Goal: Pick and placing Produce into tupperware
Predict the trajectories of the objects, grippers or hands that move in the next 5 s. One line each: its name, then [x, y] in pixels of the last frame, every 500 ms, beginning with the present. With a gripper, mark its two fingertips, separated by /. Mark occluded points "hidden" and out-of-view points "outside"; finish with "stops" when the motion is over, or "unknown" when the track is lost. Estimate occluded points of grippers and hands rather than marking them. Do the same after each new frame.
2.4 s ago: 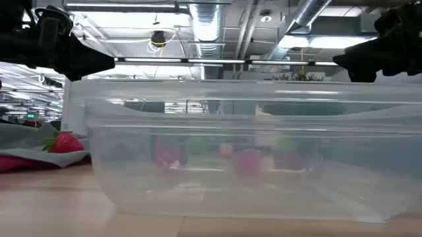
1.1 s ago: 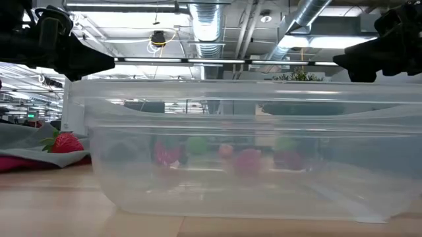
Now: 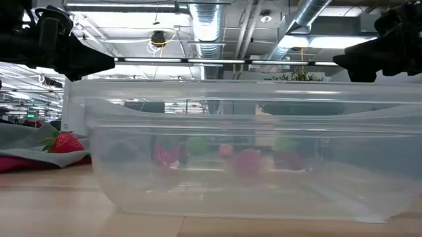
robot's right gripper: [344, 54]/[333, 62] [344, 54]/[333, 62] [344, 54]/[333, 62] [344, 54]/[333, 61] [344, 42]/[333, 55] [346, 15]/[334, 32] [323, 48]/[315, 59] [314, 100]/[309, 98] [322, 141]/[318, 137] [316, 145]/[313, 142] [310, 146]/[307, 143]

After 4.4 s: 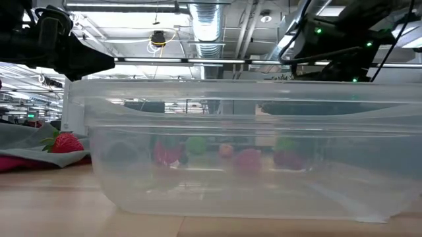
small red pepper: [287, 159] [287, 159] [287, 159] [289, 159] [290, 159] [290, 159] [290, 159] [290, 159] [289, 153] [292, 107] [311, 54]
robot's right gripper: [318, 144]/[315, 141] [310, 145]/[307, 142] [308, 154]/[304, 151] [310, 158]/[307, 154] [297, 141]/[295, 139] [296, 145]/[294, 143] [299, 156]/[297, 153] [304, 156]/[304, 156] [290, 140]/[290, 140] [276, 100]/[276, 100] outside

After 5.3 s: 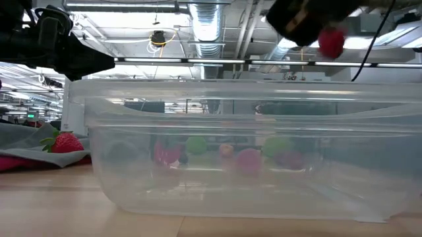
small red pepper: [331, 41] [322, 103] [287, 163] [278, 178] stops
robot's left gripper: [115, 65]/[114, 62] [115, 65]/[114, 62] [115, 66]/[114, 63] [116, 67]/[114, 64] [116, 67]/[114, 64] [116, 67]/[114, 64] [116, 65]/[114, 61] [100, 66]/[92, 57] [70, 108]/[63, 100] [48, 115]/[39, 106] [46, 146]/[37, 140]
robot's right gripper: [306, 15]/[306, 15] [293, 63]/[290, 65] [282, 42]/[266, 56] [260, 13]/[256, 18] [256, 12]/[255, 16] outside outside/[306, 4] [303, 16]/[299, 23] [293, 30]/[290, 36] stops

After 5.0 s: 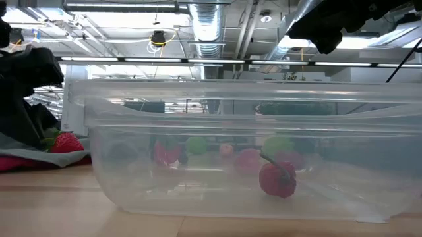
small leafy strawberry: [64, 143] [65, 143] [70, 125] [105, 60] [162, 43] [194, 104] [195, 154] [184, 158] stops
robot's left gripper: [46, 147]/[37, 142] [51, 149]/[42, 143] [55, 142]/[54, 141] [90, 38]/[90, 38] [155, 58]/[155, 58] [198, 71]/[198, 71] [224, 72]/[224, 69] [224, 29]/[221, 26] [171, 85]/[169, 84] [157, 106]/[155, 107] [162, 121]/[159, 125]
robot's right gripper: [294, 30]/[290, 36] [293, 30]/[290, 36] [293, 30]/[290, 36] [291, 23]/[287, 29] [289, 19]/[286, 25] [289, 19]/[286, 25] [289, 19]/[285, 25] [286, 21]/[282, 27] [269, 38]/[267, 43] stops

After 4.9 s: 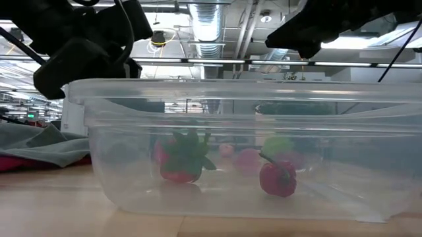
small leafy strawberry: [185, 158] [185, 158] [185, 158] [185, 158] [185, 158] [185, 158] [185, 158] [202, 158] [269, 158] stops
large red strawberry: [168, 151] [168, 151] [168, 151] [169, 151] [174, 140] [175, 82] [140, 69] [160, 109] [204, 156] [208, 157] [208, 157]
robot's left gripper: [161, 121]/[158, 126] [167, 124]/[165, 129] [169, 126]/[169, 131] [170, 130]/[170, 131] [176, 113]/[176, 113] [180, 36]/[180, 36] [143, 24]/[143, 23] [174, 63]/[173, 63] [187, 67]/[177, 59] outside outside
robot's right gripper: [269, 40]/[267, 44] [269, 40]/[267, 45] [269, 41]/[267, 45] [269, 41]/[267, 45] [269, 40]/[267, 45] [269, 41]/[267, 45] [269, 41]/[267, 45] [269, 41]/[267, 45] [272, 47]/[270, 51] [274, 64]/[273, 68] [274, 56]/[272, 60]

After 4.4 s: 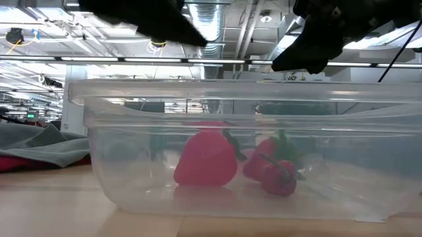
robot's left gripper: [210, 35]/[200, 28] outside outside outside outside outside outside outside stops
robot's right gripper: [274, 64]/[273, 68] [274, 59]/[273, 63] [264, 49]/[265, 54] [270, 76]/[274, 82] [264, 103]/[276, 113] [278, 122]/[291, 131] [269, 122]/[284, 136] [268, 145]/[283, 152] [275, 149]/[287, 151] [278, 149]/[288, 151] [276, 162]/[285, 163]

